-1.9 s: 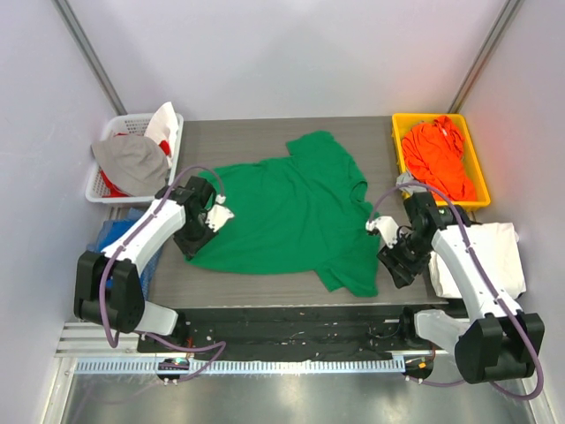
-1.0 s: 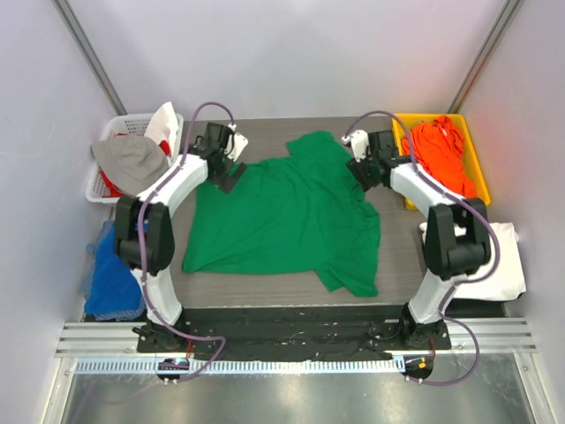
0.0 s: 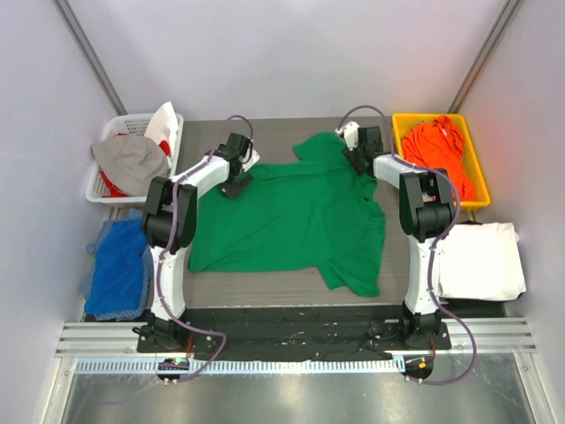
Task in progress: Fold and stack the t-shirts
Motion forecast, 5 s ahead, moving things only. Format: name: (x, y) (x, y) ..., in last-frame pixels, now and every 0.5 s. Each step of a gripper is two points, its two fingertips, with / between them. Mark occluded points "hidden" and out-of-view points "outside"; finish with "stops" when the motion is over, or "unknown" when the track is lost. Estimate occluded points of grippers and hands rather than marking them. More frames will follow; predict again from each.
green t-shirt: (293, 216) (301, 219) (305, 218) (305, 218) (305, 215) (307, 210) stops
robot's left gripper: (206, 174)/(225, 194) (210, 178)/(229, 199) (203, 154)/(224, 171) (201, 158)/(222, 175) (200, 142)/(221, 158) (195, 139)/(215, 155) (191, 137)/(212, 152) (175, 134)/(203, 150) (192, 191)/(216, 209) (204, 217)/(224, 238) (199, 245)/(215, 262)
robot's right gripper: (361, 166)/(371, 159) (372, 170)/(382, 163) (375, 170)/(386, 163) (376, 171)/(386, 164) (379, 172)/(389, 165) (379, 164)/(389, 157) (375, 167)/(386, 160) (369, 179)/(391, 164) (373, 230)/(393, 212) (380, 250)/(398, 231) (385, 262)/(402, 244)

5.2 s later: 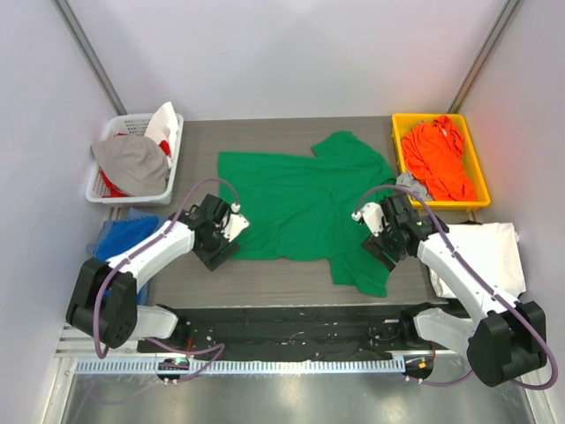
robot's left gripper: (200, 250)/(214, 266) (208, 256)/(215, 265) (213, 255)/(214, 256) (215, 251)/(215, 251) (215, 246)/(215, 246) (215, 243)/(216, 243) (215, 243)/(215, 243) (215, 242)/(216, 243) (217, 234)/(217, 234) (218, 223)/(218, 223) (219, 208)/(219, 209)
robot's right gripper: (386, 263)/(402, 244) (388, 264)/(404, 246) (388, 270)/(402, 252) (388, 290)/(397, 271) (385, 294)/(391, 275) (385, 298)/(388, 281) (382, 296)/(384, 283) (380, 288)/(380, 288) (383, 270)/(383, 270) (385, 257)/(385, 257) (384, 237)/(384, 237)

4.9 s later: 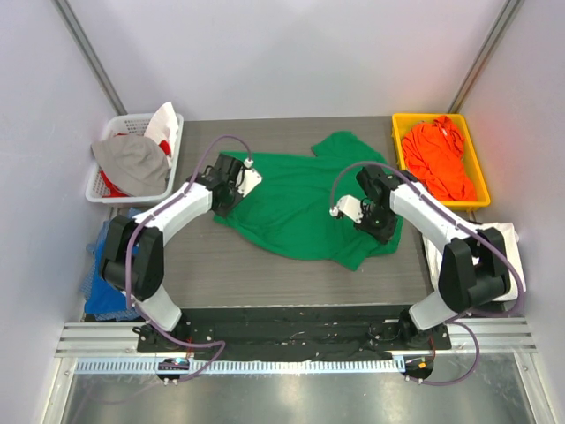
green t-shirt: (311, 202) (311, 194) (311, 192) (312, 189) (311, 190) (311, 191) (312, 190) (312, 187) stops
robot's left gripper: (220, 209)/(220, 209) (212, 203)/(212, 203) (213, 205)/(213, 205) (211, 202)/(211, 203) (206, 223)/(206, 223) (209, 231)/(209, 231) (213, 220)/(213, 220) (215, 200)/(215, 200) (210, 195)/(211, 195) (214, 191)/(214, 191) (215, 190)/(216, 192)
robot's right gripper: (383, 241)/(383, 241) (386, 220)/(386, 220) (383, 204)/(383, 204) (387, 199)/(387, 199) (389, 203)/(389, 203) (408, 210)/(408, 210) (410, 204)/(410, 204) (405, 198)/(405, 198) (401, 192)/(401, 192) (398, 194)/(398, 194) (392, 191)/(392, 191)

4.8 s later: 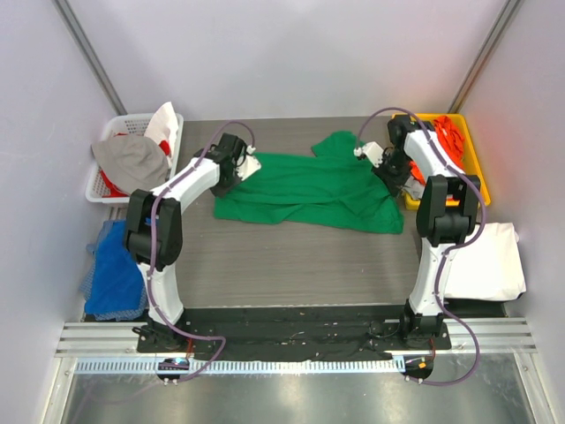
robot's left gripper: (214, 192)/(215, 192) (214, 181)/(218, 186) (212, 179)/(219, 187) (215, 190)/(224, 200) (220, 198)/(228, 207) (220, 199)/(227, 208) (219, 200)/(226, 208) (219, 202)/(226, 211) stops
robot's right gripper: (393, 194)/(393, 194) (391, 187)/(392, 185) (388, 185)/(395, 177) (381, 204)/(389, 194) (357, 205)/(364, 193) (356, 208)/(363, 198) (354, 209)/(360, 199) (357, 204)/(357, 204) (355, 191)/(355, 191) (350, 200)/(355, 192) (350, 209)/(356, 200)

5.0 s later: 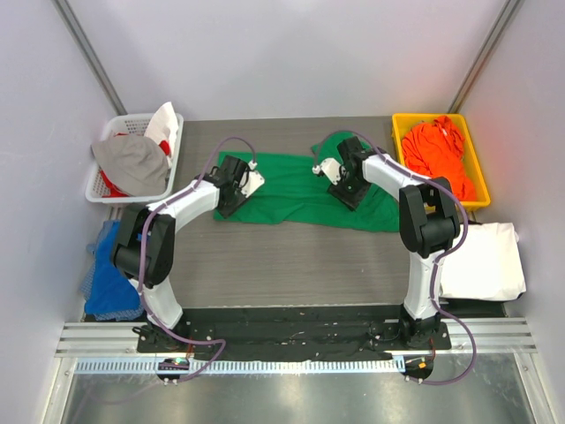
robot's right gripper: (350, 209)/(356, 200) (353, 206)/(356, 202) (355, 196)/(355, 196) (348, 172)/(348, 172) (342, 179)/(345, 173) (351, 195)/(359, 181) (363, 209)/(371, 194) (369, 209)/(378, 195) (371, 218)/(380, 206) (373, 218)/(382, 206) (376, 233)/(385, 220)

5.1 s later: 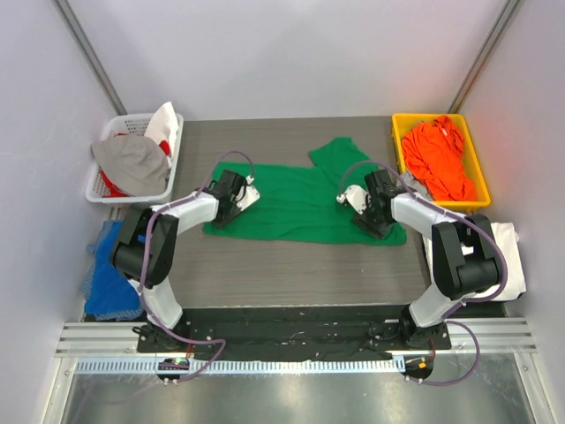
green t-shirt: (307, 197) (303, 207) (302, 210) (299, 214) stops
robot's left gripper: (211, 215)/(216, 222) (204, 230)/(210, 238) (202, 234)/(208, 242) (197, 243)/(203, 251) (203, 224)/(210, 232) (208, 220)/(215, 229) (209, 220)/(215, 228) (209, 220)/(215, 228) (209, 220)/(216, 228) (209, 219)/(216, 227) (213, 196)/(221, 204)
robot's right gripper: (377, 236)/(386, 222) (380, 245)/(389, 231) (381, 246)/(390, 232) (384, 247)/(393, 233) (375, 214)/(385, 201) (361, 214)/(369, 203) (359, 212)/(367, 202) (364, 207)/(364, 207) (363, 195)/(363, 195) (361, 199)/(366, 191) (356, 182)/(366, 170)

